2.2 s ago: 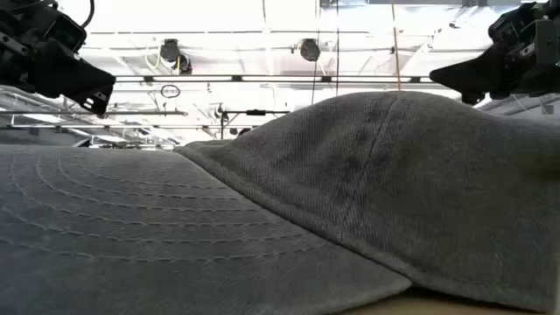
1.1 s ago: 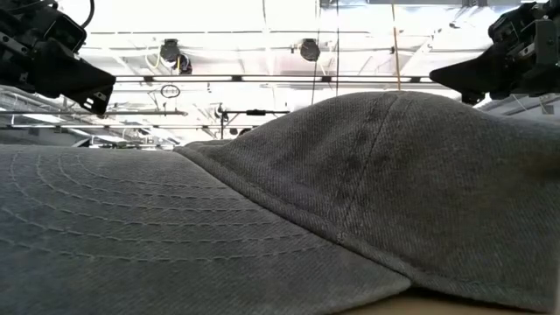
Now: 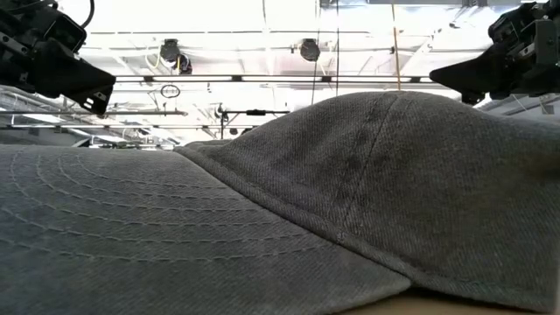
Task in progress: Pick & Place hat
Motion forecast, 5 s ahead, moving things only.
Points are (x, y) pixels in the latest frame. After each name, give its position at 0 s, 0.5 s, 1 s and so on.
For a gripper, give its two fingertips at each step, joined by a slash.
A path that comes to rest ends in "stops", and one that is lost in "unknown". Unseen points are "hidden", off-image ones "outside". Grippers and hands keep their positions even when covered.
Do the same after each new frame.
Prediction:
robot's left gripper: (115, 81)/(111, 78) (115, 81)/(111, 78) (115, 81)/(111, 78) (115, 81)/(111, 78) (115, 81)/(111, 78) (115, 81)/(111, 78) (115, 81)/(111, 78) (134, 61)/(132, 60) (133, 26)/(131, 24) (135, 28)/(132, 26) (143, 127)/(144, 112)

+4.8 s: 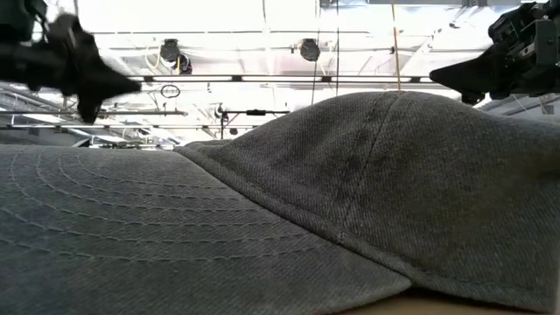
robot's left gripper: (143, 97)/(142, 90) (154, 136)/(159, 123) (197, 144)/(196, 143) (202, 173)/(200, 179) (218, 146)/(218, 147) (201, 145)/(202, 146) (200, 167)/(199, 171) (198, 180)/(197, 180) (217, 114)/(217, 114) (250, 40)/(250, 40) (266, 26)/(266, 27)
robot's right gripper: (434, 84)/(434, 84) (434, 84)/(434, 84) (434, 84)/(434, 84) (434, 84)/(434, 84) (434, 84)/(434, 84) (434, 84)/(434, 84) (434, 84)/(434, 84) (434, 84)/(434, 84) (434, 84)/(434, 84) (437, 39)/(437, 39) (420, 63)/(420, 63)

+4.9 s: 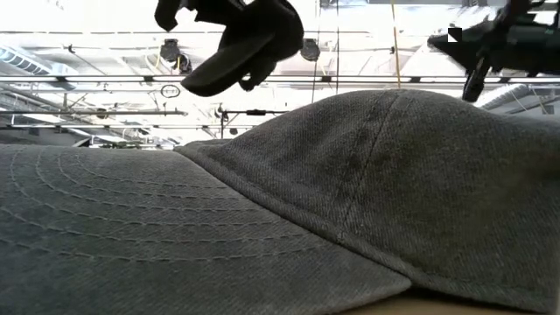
black baseball cap: (250, 47) (256, 45) (261, 43) (263, 43) (261, 47) (264, 38) (310, 37) hidden hidden hidden hidden
robot's left gripper: (259, 23)/(259, 24) (283, 24)/(283, 24) (283, 12)/(283, 12) (280, 17)/(280, 18) (280, 19)/(279, 19) (280, 18)/(279, 19) (282, 7)/(282, 9) (282, 8)/(282, 10) stops
robot's right gripper: (427, 55)/(427, 55) (383, 25)/(380, 39) (330, 20)/(325, 55) outside outside/(299, 27) outside outside (366, 38)/(367, 39) (379, 84)/(379, 84) (379, 73)/(379, 74) (392, 102)/(392, 102)

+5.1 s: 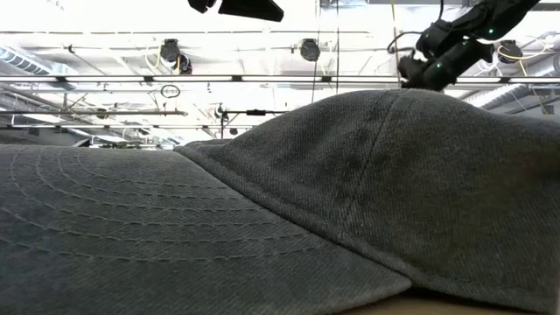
robot's left gripper: (282, 12)/(282, 13) (282, 12)/(282, 13) (282, 12)/(282, 13) (282, 18)/(283, 19) (282, 21)/(283, 22) (282, 22)/(282, 23) (280, 25)/(281, 26) stops
robot's right gripper: (397, 111)/(398, 112) (404, 118)/(411, 121) (390, 102)/(400, 106) (411, 137)/(411, 137) (433, 153)/(433, 153) (413, 135)/(413, 135) (415, 166)/(415, 166) (422, 147)/(422, 147) (428, 165)/(428, 165) (413, 160)/(413, 160) (414, 165)/(414, 165)

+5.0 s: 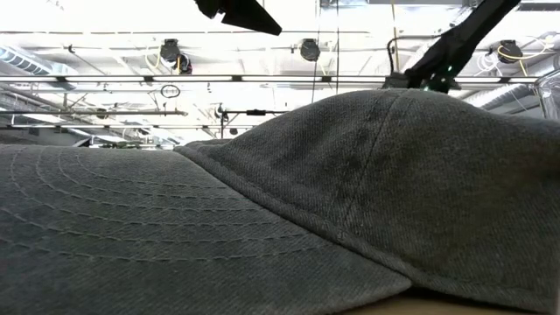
gray baseball cap: (289, 212) (289, 212) (289, 212) (289, 212) (289, 212) (290, 212) (283, 213) (272, 213) stops
dark gray baseball cap: hidden hidden hidden hidden hidden (315, 147) (313, 145) (311, 141) (316, 114) (326, 72) (356, 68)
robot's right gripper: (414, 165)/(414, 165) (364, 75)/(364, 75) (376, 47)/(355, 56) (396, 110)/(361, 103) (392, 128)/(354, 121) (342, 133)/(329, 117) (326, 106)/(310, 92) (310, 136)/(298, 123) (309, 60)/(309, 59) (347, 27)/(347, 27) (381, 31)/(381, 31)

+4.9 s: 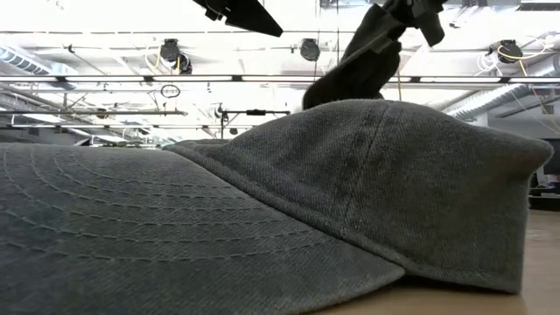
dark gray baseball cap: (357, 72) (353, 54) (374, 60) hidden hidden hidden hidden hidden hidden hidden hidden
robot's left gripper: (280, 30)/(282, 30) (293, 25)/(296, 20) (278, 76)/(288, 62) stops
robot's right gripper: (376, 30)/(376, 30) (378, 10)/(378, 10) (397, 16)/(397, 16) (412, 57)/(412, 57) (404, 98)/(404, 98) (401, 98)/(401, 98) (407, 101)/(407, 101) (416, 109)/(416, 104) (416, 104)/(427, 97) (433, 99)/(452, 90) (402, 94)/(411, 94)

